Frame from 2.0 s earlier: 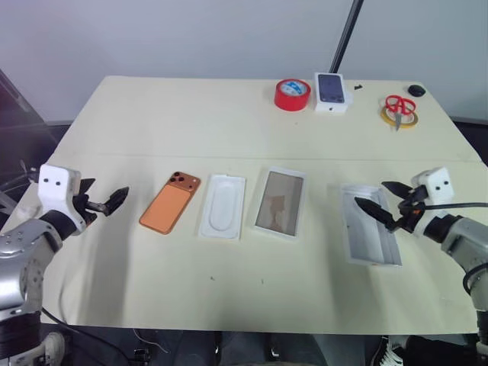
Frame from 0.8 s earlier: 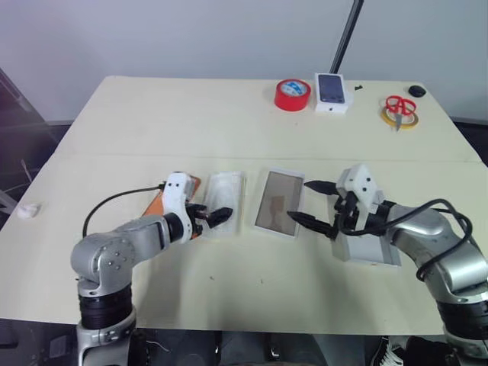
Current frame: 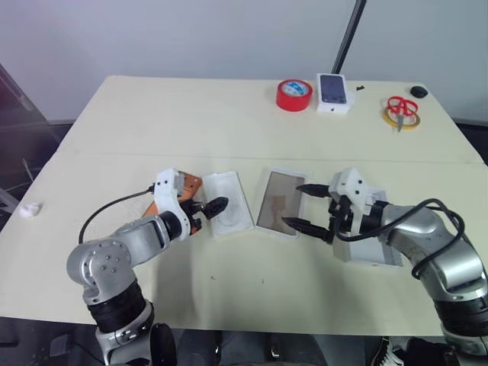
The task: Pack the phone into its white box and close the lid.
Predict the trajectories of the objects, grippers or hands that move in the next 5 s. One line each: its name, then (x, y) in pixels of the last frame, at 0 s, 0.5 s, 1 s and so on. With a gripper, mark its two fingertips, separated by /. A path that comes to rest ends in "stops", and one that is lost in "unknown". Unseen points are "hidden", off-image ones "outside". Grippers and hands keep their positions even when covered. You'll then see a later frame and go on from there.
white insert tray: (228, 203) (229, 203) (225, 198) (212, 187) (200, 178) (229, 178) (250, 194) (255, 204) stops
white box base with brown interior: (281, 203) (282, 203) (284, 204) (284, 204) (266, 214) (256, 205) stops
left gripper: (228, 200)/(207, 210) (227, 205)/(216, 217) (214, 203)/(213, 211) (200, 193)/(200, 202) (187, 185)/(187, 194) (215, 183)/(213, 196) (236, 196)/(235, 208) (227, 189)/(210, 202) (191, 206)/(172, 196) (175, 204)/(146, 194) (170, 198)/(150, 206)
right gripper: (281, 218)/(295, 188) (280, 219)/(294, 188) (277, 231)/(287, 201) (273, 249)/(277, 223) (262, 250)/(263, 245) (255, 226)/(261, 201) (279, 210)/(287, 188) (276, 194)/(282, 179) (254, 185)/(256, 182) (243, 183)/(246, 180) (203, 204)/(205, 200)

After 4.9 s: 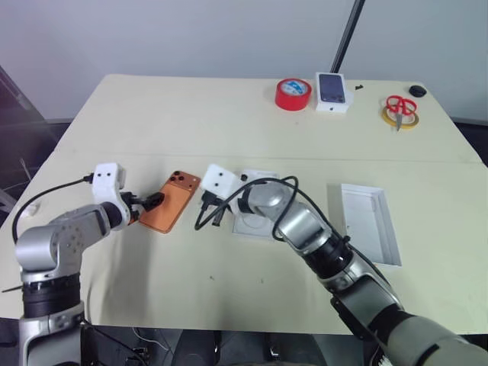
orange phone: (170, 202) (188, 207) (186, 207) (191, 203) (213, 190) (243, 194) (256, 202) (256, 204) (268, 206) (301, 216) (318, 223)
white box base with brown interior: (256, 205) (256, 205) (256, 205) (256, 205) (256, 205) (256, 205) (256, 205) (256, 205) (268, 207) (301, 218) (319, 224)
white box lid with orange phone picture: (371, 225) (371, 225) (371, 225) (371, 225) (371, 225) (371, 225) (371, 225) (371, 225) (374, 227) (379, 229) (381, 230)
left gripper: (164, 195)/(145, 204) (197, 209)/(172, 213) (196, 204)/(172, 214) (192, 203)/(181, 212) (211, 190)/(203, 200) (240, 193)/(232, 202) (241, 193)/(229, 202) (224, 195)/(217, 201) (241, 203)/(238, 206) (279, 215)/(276, 219) (280, 213)/(278, 216)
right gripper: (203, 201)/(205, 197) (203, 217)/(205, 213) (202, 217)/(204, 213) (209, 212)/(211, 208) (249, 187)/(250, 184) (287, 180)/(288, 178) (298, 187)/(300, 185) (291, 195)/(293, 193) (293, 205)/(295, 202) (322, 218)/(324, 215) (338, 224)/(350, 207)

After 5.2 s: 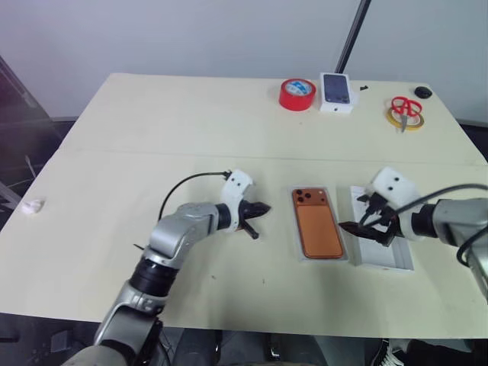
white box lid with orange phone picture: (381, 230) (384, 230) (387, 227) (335, 170) (285, 201) (284, 206) (301, 204) (302, 205) (306, 208) (308, 216) (311, 216)
left gripper: (271, 207)/(268, 210) (276, 221)/(274, 224) (281, 226)/(278, 228) (258, 203)/(255, 206) (241, 197)/(239, 200) (271, 205)/(269, 207) (289, 203)/(287, 206) (273, 194)/(271, 197) (292, 201)/(290, 204) (271, 199)/(269, 203) (286, 208)/(284, 211)
right gripper: (338, 224)/(357, 198) (348, 218)/(373, 208) (353, 231)/(361, 226) (319, 175)/(324, 176) (271, 204)/(276, 206) (280, 197)/(283, 196) (325, 182)/(327, 180) (335, 185)/(337, 182) (338, 185)/(340, 182) (339, 198)/(341, 195) (336, 209)/(338, 206)

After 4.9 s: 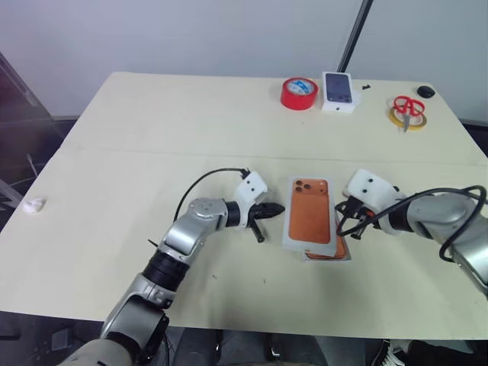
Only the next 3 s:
white box lid with orange phone picture: (310, 216) (316, 218) (325, 220) stops
left gripper: (285, 207)/(283, 210) (290, 212)/(287, 214) (298, 217)/(296, 220) (299, 220)/(297, 223) (302, 195)/(299, 198) (273, 197)/(271, 200) (164, 177)/(162, 181)
right gripper: (335, 208)/(337, 205) (339, 213)/(342, 210) (347, 216)/(349, 213) (346, 220)/(348, 217) (352, 219)/(355, 216) (342, 223)/(344, 221) (349, 172)/(352, 169)

